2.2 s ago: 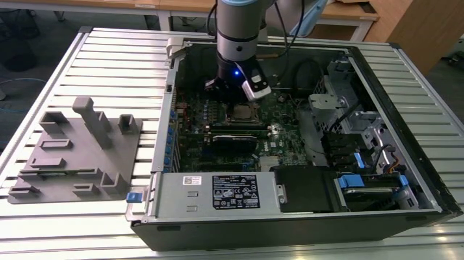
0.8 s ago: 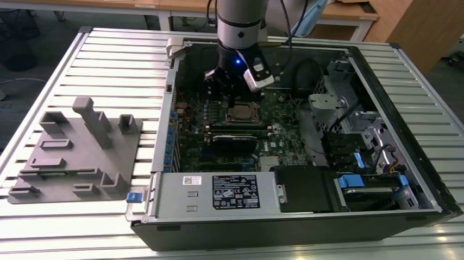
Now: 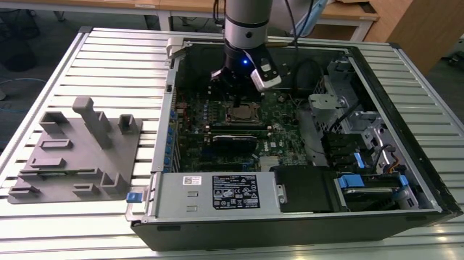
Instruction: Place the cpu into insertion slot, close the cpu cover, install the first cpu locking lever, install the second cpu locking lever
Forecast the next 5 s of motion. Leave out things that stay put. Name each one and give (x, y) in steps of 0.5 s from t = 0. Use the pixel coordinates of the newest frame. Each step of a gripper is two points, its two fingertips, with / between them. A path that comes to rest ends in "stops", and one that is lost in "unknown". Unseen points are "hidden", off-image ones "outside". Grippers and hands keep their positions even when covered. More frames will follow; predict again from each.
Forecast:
gripper: (238, 109)/(238, 109) (244, 109)/(244, 109) (245, 109)/(245, 109) (245, 109)/(245, 109) (245, 109)/(245, 109) (245, 108)/(245, 108) (246, 105)/(246, 105) (246, 102)/(246, 102) (247, 102)/(246, 102) (244, 102)/(244, 102) (235, 103)/(235, 103)

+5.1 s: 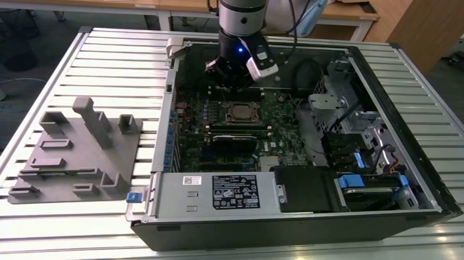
gripper: (234, 103)/(233, 103) (226, 103)/(225, 103) (222, 103)/(222, 103) (219, 103)/(219, 103) (216, 102)/(216, 102) (216, 100)/(215, 100) (216, 95)/(215, 95) (216, 94)/(215, 94) stops

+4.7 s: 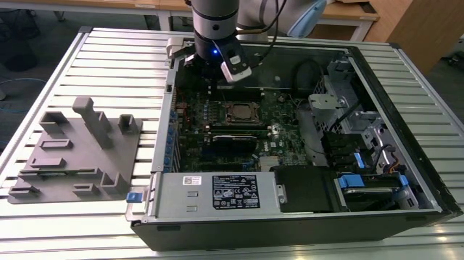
metal cpu locking lever: (222, 92) (223, 92) (225, 91) (230, 92) (236, 94) stops
gripper: (216, 92)/(216, 92) (219, 91)/(219, 91) (223, 91)/(223, 91) (227, 91)/(227, 91) (229, 91)/(229, 91) (230, 91)/(229, 91) (232, 92)/(231, 92) (235, 93)/(234, 93) stops

